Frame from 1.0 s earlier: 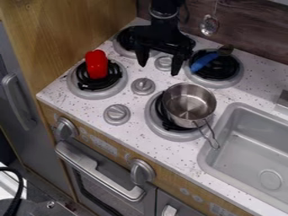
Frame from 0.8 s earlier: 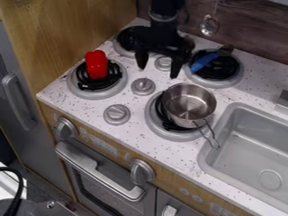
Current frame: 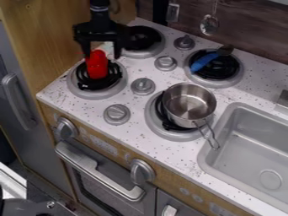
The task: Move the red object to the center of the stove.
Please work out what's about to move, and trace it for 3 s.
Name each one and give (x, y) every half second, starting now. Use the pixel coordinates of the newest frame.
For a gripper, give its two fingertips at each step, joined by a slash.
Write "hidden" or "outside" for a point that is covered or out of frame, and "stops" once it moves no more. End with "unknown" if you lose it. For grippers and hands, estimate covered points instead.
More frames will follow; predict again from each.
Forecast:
red bell pepper: (97, 64) (92, 65) (93, 65) (122, 58) (140, 55) (142, 58) (144, 61)
black robot gripper: (87, 58)/(117, 59) (78, 71)/(106, 74) (81, 80)/(105, 79) (110, 72)/(132, 73) (126, 66)/(149, 69) (123, 65)/(148, 67) (120, 64)/(148, 66)

